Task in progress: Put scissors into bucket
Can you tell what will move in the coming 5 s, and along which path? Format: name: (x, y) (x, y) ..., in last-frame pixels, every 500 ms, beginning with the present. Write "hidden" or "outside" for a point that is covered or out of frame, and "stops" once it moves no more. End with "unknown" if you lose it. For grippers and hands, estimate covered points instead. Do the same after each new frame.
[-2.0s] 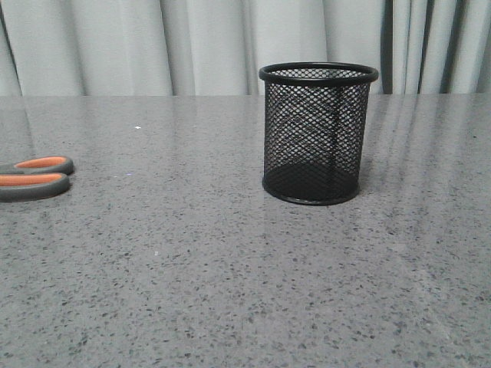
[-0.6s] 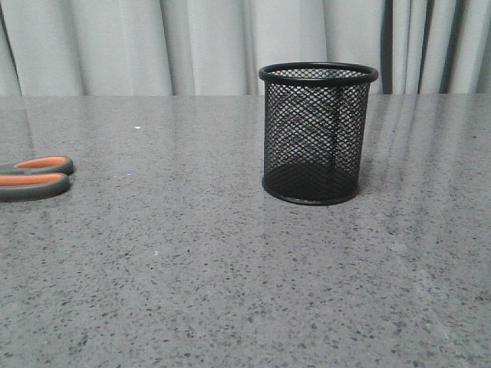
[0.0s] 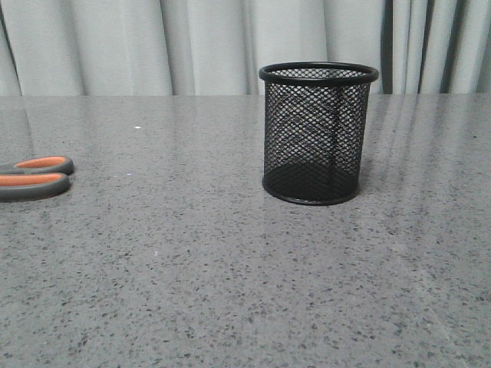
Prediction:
grey and orange scissors: (31, 179) (31, 179) (31, 179) (31, 179) (31, 179) (31, 179) (31, 179) (31, 179) (32, 178) (34, 177) (39, 61)

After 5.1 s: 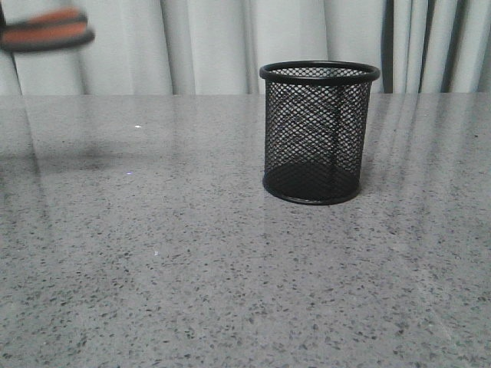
grey and orange scissors: (40, 32) hidden hidden hidden hidden hidden (344, 17) (358, 34) (352, 45) (356, 50) (363, 51)

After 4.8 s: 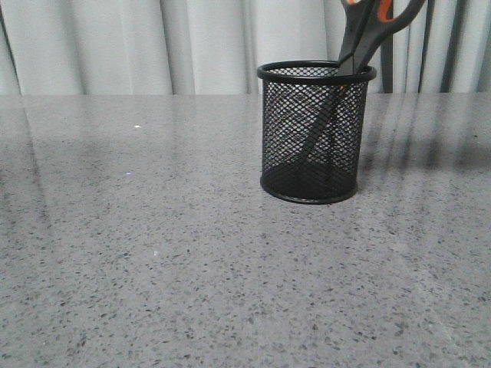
grey and orange scissors: (359, 49) (370, 54) stops

